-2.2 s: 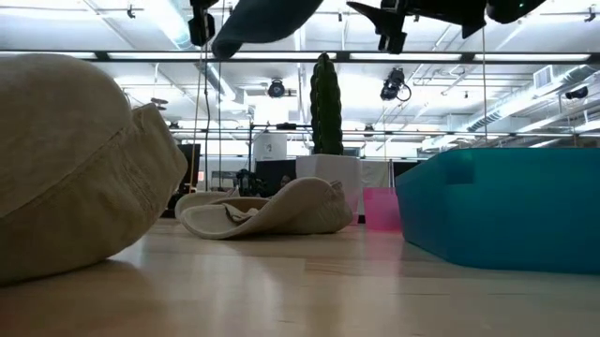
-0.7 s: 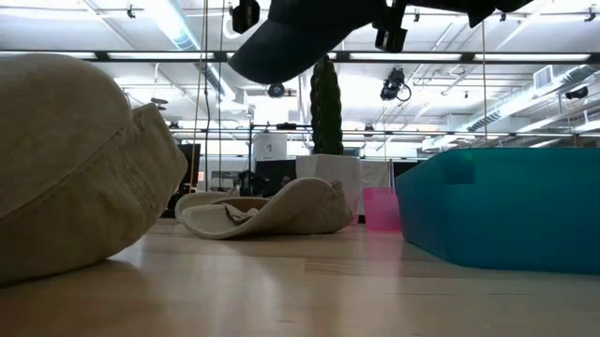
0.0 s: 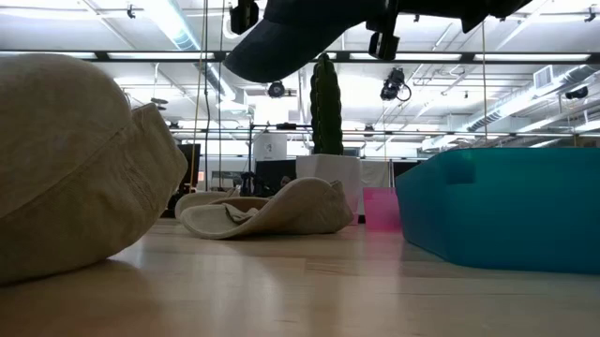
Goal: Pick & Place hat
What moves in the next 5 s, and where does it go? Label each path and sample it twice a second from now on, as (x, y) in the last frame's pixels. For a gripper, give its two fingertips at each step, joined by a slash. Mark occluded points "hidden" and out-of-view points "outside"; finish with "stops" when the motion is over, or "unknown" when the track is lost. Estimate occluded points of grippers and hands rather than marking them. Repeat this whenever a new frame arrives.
navy baseball cap: (296, 28) (296, 27) (312, 22) (335, 27) (385, 66) (411, 105) (410, 133) (406, 144) (411, 152) (418, 161) (427, 170)
robot's left gripper: outside outside (291, 6)/outside (271, 41)/(278, 20) (264, 50)/(271, 32) (266, 49)/(274, 30) (265, 49)/(274, 31) (269, 44)/(278, 26) (268, 45)/(278, 27) (268, 45)/(278, 27) (272, 42)/(281, 23)
robot's right gripper: outside outside outside outside outside (397, 57)/(398, 59) (393, 93)/(394, 94) (386, 104)/(387, 105) (392, 116)/(393, 117) (404, 128)/(405, 129) (417, 138)/(418, 139)

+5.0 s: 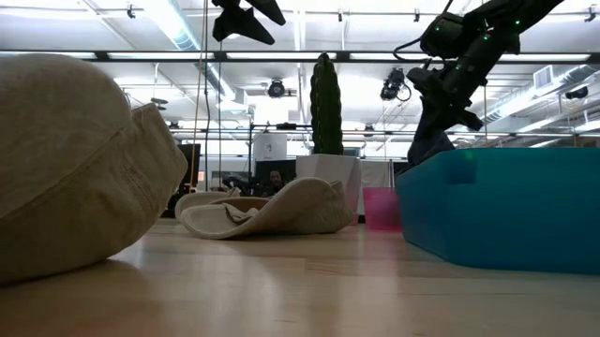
robot's left gripper: (272, 42)/(281, 23) (272, 39)/(282, 21) (272, 39)/(282, 21) (272, 39)/(282, 21) (272, 37)/(282, 19) (272, 37)/(282, 19) (272, 37)/(282, 19) (258, 50)/(268, 36) (223, 101)/(237, 97) (202, 135)/(218, 133) (204, 144)/(218, 139)
robot's right gripper: (417, 138)/(418, 139) (428, 171)/(429, 172) (435, 151)/(436, 152) (440, 145)/(441, 146) (456, 174)/(459, 176) (452, 167)/(465, 176) (464, 133)/(484, 149) (497, 99)/(499, 101) (506, 99)/(506, 99) (485, 98)/(486, 99) (474, 80)/(479, 92)

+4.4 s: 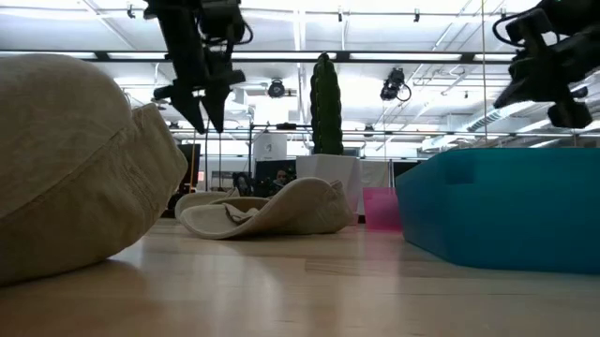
beige baseball cap: (223, 208) (223, 208) (223, 208) (223, 208) (223, 208) (225, 208) (224, 208) (223, 207) (224, 182) (214, 127) (217, 74)
robot's left gripper: (204, 132)/(220, 130) (204, 140)/(219, 135) (202, 174)/(216, 171) (201, 186)/(215, 183) (195, 191)/(209, 187) (170, 219)/(185, 214) (192, 209)/(207, 202) (188, 209)/(195, 206) (189, 184)/(190, 184) (179, 123)/(180, 123) (188, 80)/(189, 80)
robot's right gripper: (493, 105)/(494, 106) (476, 82)/(479, 91) (472, 75)/(480, 96) (472, 75)/(480, 96) (472, 75)/(480, 97) (471, 76)/(479, 97) (468, 72)/(475, 93) (468, 72)/(475, 93) (468, 74)/(475, 94) (468, 73)/(475, 94) (465, 69)/(472, 89)

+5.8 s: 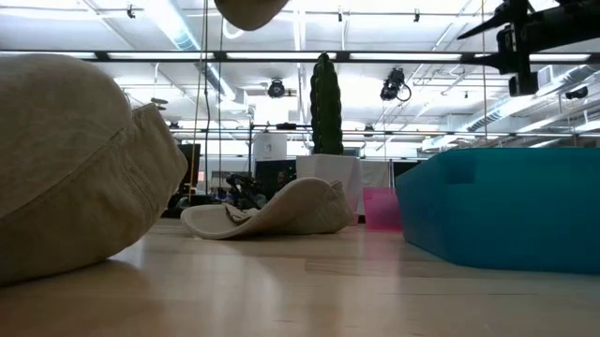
beige baseball cap: (251, 0) (291, 11) (292, 0) (316, 9) (327, 10) (330, 10) (335, 17) (347, 20) (365, 21) (416, 29) (497, 48)
robot's left gripper: outside outside outside outside outside outside outside outside/(289, 1) (263, 8)/(268, 15) (239, 15)/(245, 21) (238, 17)/(246, 21)
robot's right gripper: (457, 39)/(459, 62) (455, 17)/(455, 40) outside/(441, 2) outside outside outside outside outside outside outside outside

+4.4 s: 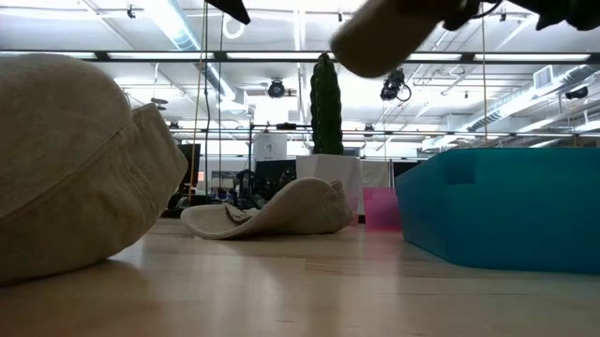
beige baseball cap: (392, 24) (482, 41) (530, 69) (563, 94) (568, 108) (571, 124) (574, 139) (579, 151) (575, 150) (573, 149) (583, 157)
robot's right gripper: outside outside outside (551, 19)/(551, 19) (528, 49)/(528, 49) (528, 61)/(528, 61) (590, 100)/(590, 100) outside (595, 137)/(595, 137) outside outside

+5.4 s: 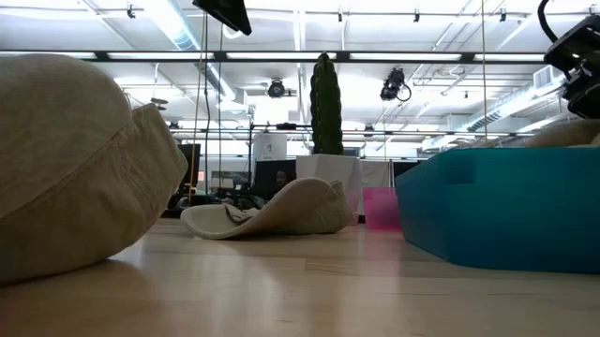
beige baseball cap: (579, 157) (583, 157) (587, 157) (591, 157) (597, 171) hidden hidden hidden hidden hidden hidden
robot's left gripper: (239, 28)/(248, 32) (239, 28)/(249, 31) (243, 31)/(252, 33) (243, 31)/(252, 33) (243, 31)/(252, 33) (240, 41)/(248, 41) (225, 58)/(234, 43) (150, 66)/(164, 50) (96, 139)/(105, 124) (93, 188)/(91, 166) (39, 221)/(41, 191)
robot's right gripper: outside (571, 65)/outside (565, 64)/outside (576, 88)/outside outside (578, 24)/outside outside/(492, 31) (464, 7)/(475, 52) (464, 10)/(474, 57) (460, 15)/(471, 60) (457, 12)/(468, 58)

